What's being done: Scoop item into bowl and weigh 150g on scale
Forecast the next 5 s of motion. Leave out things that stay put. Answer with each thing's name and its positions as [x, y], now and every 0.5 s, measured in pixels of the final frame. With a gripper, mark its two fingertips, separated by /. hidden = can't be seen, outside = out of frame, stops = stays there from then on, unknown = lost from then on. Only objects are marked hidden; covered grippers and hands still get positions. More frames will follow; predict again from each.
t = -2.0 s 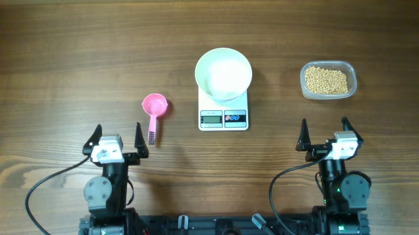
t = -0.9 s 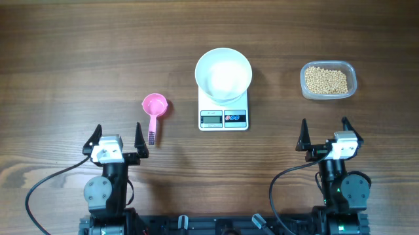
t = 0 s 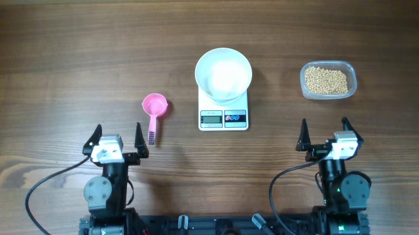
pink measuring scoop: [155, 114] [155, 114] [155, 114] [155, 114] [155, 114] [155, 114] [155, 114] [155, 114] [155, 114] [155, 111] [156, 104]
robot's left gripper: [101, 126]/[137, 124] [122, 126]/[151, 126] [110, 126]/[141, 118] [108, 123]/[138, 110] [130, 125]/[163, 122] [138, 127]/[169, 124] [147, 123]/[169, 121] [149, 122]/[163, 120] [150, 124]/[159, 123] [154, 123]/[157, 123] [154, 110]/[158, 108]

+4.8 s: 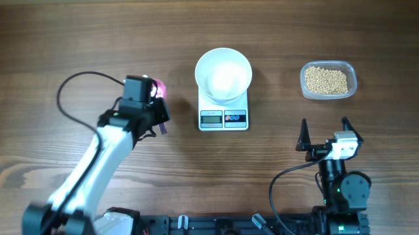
pink measuring scoop: [156, 101] [156, 108] [162, 114] [169, 119] [171, 121] [172, 123] [172, 124] [172, 124] [172, 125] [184, 125] [227, 126]
robot's left gripper: [159, 113]/[162, 112] [155, 120]/[158, 118] [163, 123]/[166, 120] [179, 128]/[181, 124] [179, 127]/[181, 123] [179, 128]/[180, 124] [179, 129]/[180, 124] [179, 129]/[180, 124] [178, 129]/[179, 125] [173, 140]/[183, 108] [154, 153]/[171, 132]
robot's right gripper: [305, 120]/[342, 118] [305, 120]/[342, 118] [302, 119]/[297, 127] [270, 149]/[271, 140] [219, 139]/[231, 130] [182, 130]/[196, 125] [185, 128]/[193, 125] [182, 130]/[190, 127] [182, 130]/[183, 129] [187, 131]/[187, 131] [248, 140]/[249, 140]

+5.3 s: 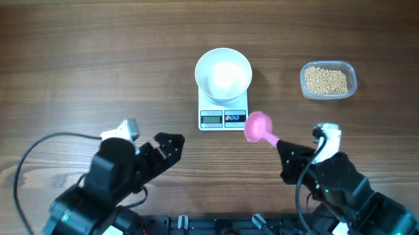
pink measuring scoop: [265, 132] [279, 118] [293, 104] [304, 96] [313, 95] [321, 95] stops
robot's left gripper: [159, 153]/[183, 136] [170, 136]/[199, 123] [160, 113]/[186, 102] [203, 108]/[203, 108] [219, 114]/[219, 114] [228, 115]/[228, 115] stops
robot's right gripper: [280, 142]/[280, 142] [287, 137]/[287, 137] [282, 108]/[282, 108] [320, 107]/[320, 107] [322, 107]/[322, 107] [326, 106]/[327, 106] stops

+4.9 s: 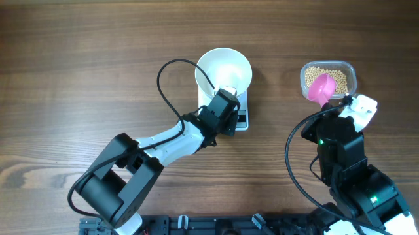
pink measuring scoop: [323, 95] [323, 95] [323, 95] [320, 95] [313, 76] [292, 91] [289, 102] [286, 104] [284, 100] [295, 91] [308, 77]
robot's left gripper: [229, 117]/[229, 117] [230, 118]/[230, 118] [229, 117]/[229, 117] [226, 113]/[226, 113] [225, 112]/[225, 112] [220, 116]/[220, 116] [217, 120]/[217, 120] [218, 118]/[218, 118] [226, 120]/[226, 120] [229, 116]/[229, 116] [228, 117]/[228, 117]
robot's right gripper: [326, 106]/[327, 106] [326, 106]/[327, 106] [326, 106]/[327, 106] [324, 106]/[324, 106] [318, 89]/[318, 89] [299, 103]/[299, 103] [296, 112]/[297, 112] [296, 110]/[296, 110] [291, 109]/[292, 109] [308, 94]/[308, 94] [318, 82]/[318, 82]

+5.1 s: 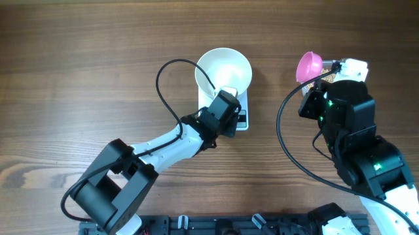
robot's left gripper: [229, 115]/[229, 115] [229, 117]/[229, 117] [229, 117]/[229, 117] [229, 116]/[229, 116] [229, 106]/[229, 106] [227, 116]/[227, 116] [228, 117]/[228, 117] [228, 118]/[228, 118] [228, 116]/[228, 116] stops

